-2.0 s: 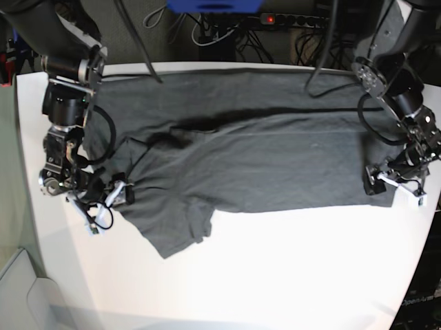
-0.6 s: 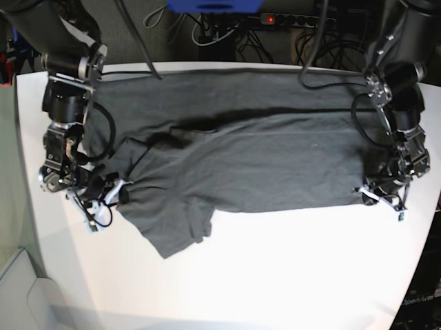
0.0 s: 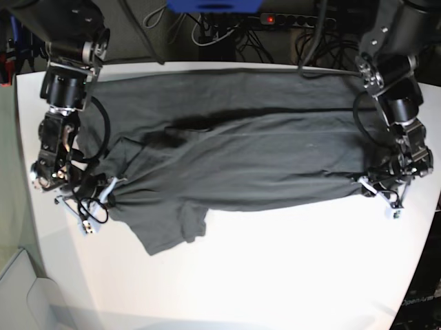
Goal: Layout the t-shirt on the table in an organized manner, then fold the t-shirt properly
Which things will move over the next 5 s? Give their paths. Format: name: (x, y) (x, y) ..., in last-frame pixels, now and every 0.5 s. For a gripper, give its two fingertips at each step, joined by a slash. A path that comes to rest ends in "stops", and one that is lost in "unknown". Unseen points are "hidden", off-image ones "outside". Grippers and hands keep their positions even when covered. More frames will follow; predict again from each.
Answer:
dark grey t-shirt: (231, 144) (228, 137) (226, 127) (228, 117) (230, 112) (230, 110) stops
robot's left gripper: (366, 193)/(365, 193) (377, 187)/(376, 187) (395, 161)/(394, 161) (396, 128)/(395, 128) (393, 112)/(392, 112) (381, 103)/(381, 103) (382, 100)/(378, 100) (392, 98)/(370, 94) stops
robot's right gripper: (116, 201)/(114, 202) (100, 195)/(98, 195) (97, 173)/(95, 174) (94, 158)/(92, 159) (98, 130)/(96, 130) (102, 118)/(100, 119) (104, 109)/(95, 113) (101, 121)/(78, 131) (134, 171)/(114, 180) (154, 169)/(135, 176) (144, 158)/(143, 159)

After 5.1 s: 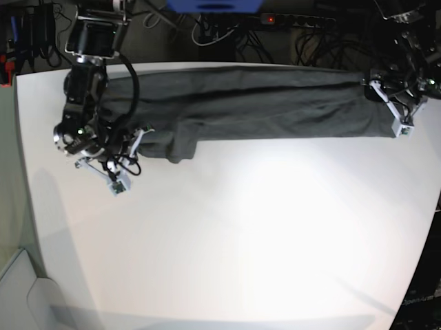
robot's left gripper: (391, 98)/(369, 94) (390, 98)/(369, 94) (390, 101)/(369, 97) (391, 101)/(369, 97) (391, 101)/(369, 98) (390, 102)/(368, 98) (403, 117)/(378, 114) (422, 101)/(398, 99) (410, 116)/(387, 114) (401, 121)/(378, 120) (382, 123)/(378, 123)
robot's right gripper: (138, 157)/(136, 158) (113, 163)/(112, 164) (98, 121)/(97, 122) (98, 109)/(96, 110) (108, 102)/(86, 110) (131, 109)/(110, 115) (137, 114)/(116, 120) stops

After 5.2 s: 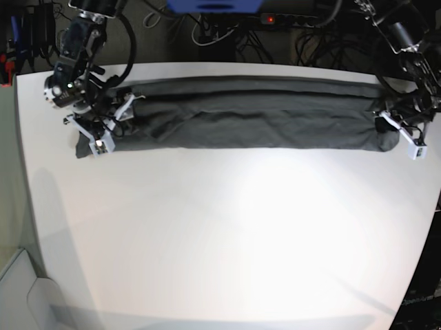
dark grey t-shirt: (238, 114) (233, 121) (207, 118) (193, 119) (187, 120) (186, 120) stops
robot's left gripper: (380, 125)/(378, 125) (378, 151)/(374, 151) (291, 146)/(288, 145) (235, 145)/(232, 143) (206, 131)/(203, 130) (201, 146)/(197, 145) (187, 141)/(182, 140) (194, 145)/(176, 141) (223, 158)/(217, 157) (277, 141)/(277, 141) (276, 142)/(276, 142)
robot's right gripper: (136, 117)/(116, 123) (136, 117)/(116, 123) (136, 117)/(116, 123) (136, 116)/(116, 122) (136, 116)/(116, 122) (136, 116)/(116, 122) (136, 116)/(116, 122) (138, 118)/(118, 123) (138, 121)/(118, 126) (132, 118)/(112, 125) (102, 126)/(80, 131)

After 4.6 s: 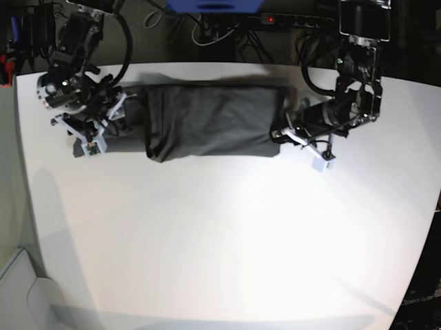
dark grey t-shirt: (185, 121) (183, 122) (185, 125) (193, 126) (202, 126) (214, 127) (232, 128) (236, 126) (236, 126) (241, 125) (248, 122)
robot's left gripper: (275, 139)/(275, 139) (277, 142)/(277, 142) (277, 142)/(277, 142) (277, 142)/(277, 142) (278, 143)/(278, 143) (278, 143)/(278, 143) (278, 143)/(278, 143) (292, 152)/(292, 152) (345, 146)/(345, 146) (406, 134)/(406, 134) (405, 132)/(405, 132)
robot's right gripper: (124, 119)/(103, 126) (99, 124)/(78, 128) (107, 123)/(87, 125) (105, 128)/(102, 128) (106, 131)/(102, 132) (185, 139)/(182, 141) (245, 137)/(242, 139) (260, 131)/(258, 134) (260, 134)/(258, 136) (269, 134)/(264, 139) (304, 111)/(294, 126)

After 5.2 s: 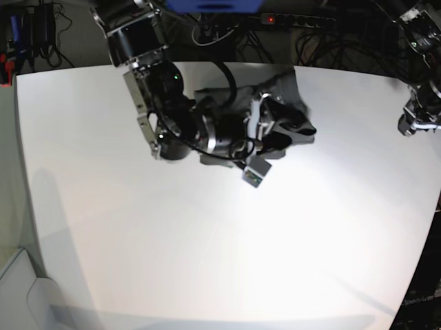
dark grey t-shirt: (250, 120) (250, 120) (250, 119) (249, 119) (248, 119) (248, 119) (248, 119) (247, 119) (241, 122) (232, 125) (230, 125)
robot's left gripper: (405, 132)/(405, 132) (404, 133)/(404, 133) (404, 130)/(404, 130) (404, 131)/(404, 131) (404, 131)/(404, 131) (399, 130)/(399, 130) (390, 136)/(390, 136) stops
robot's right gripper: (302, 118)/(289, 137) (278, 152)/(265, 168) (276, 140)/(263, 157) (267, 143)/(262, 149) (260, 154)/(258, 157) (245, 154)/(242, 157) (267, 144)/(249, 165) (261, 147)/(255, 152) (248, 156)/(247, 157) (228, 157)/(227, 159) (230, 150)/(223, 156)

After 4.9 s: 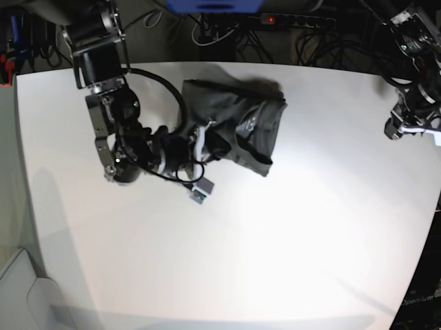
robot's left gripper: (391, 136)/(391, 137) (391, 137)/(391, 137) (391, 145)/(391, 145) (389, 143)/(389, 143) (374, 149)/(364, 161) (298, 153)/(279, 156) (271, 144)/(244, 148) (274, 141)/(249, 147) (258, 132)/(256, 133) (258, 143)/(256, 142) (246, 165)/(244, 163)
robot's right gripper: (228, 147)/(226, 149) (229, 164)/(214, 178) (213, 135)/(213, 135) (221, 128)/(220, 129) (212, 149)/(211, 150) (159, 138)/(158, 138) (152, 135)/(151, 136) (152, 137)/(151, 137) (150, 137)/(149, 138) (89, 142)/(88, 142) (35, 127)/(34, 127)

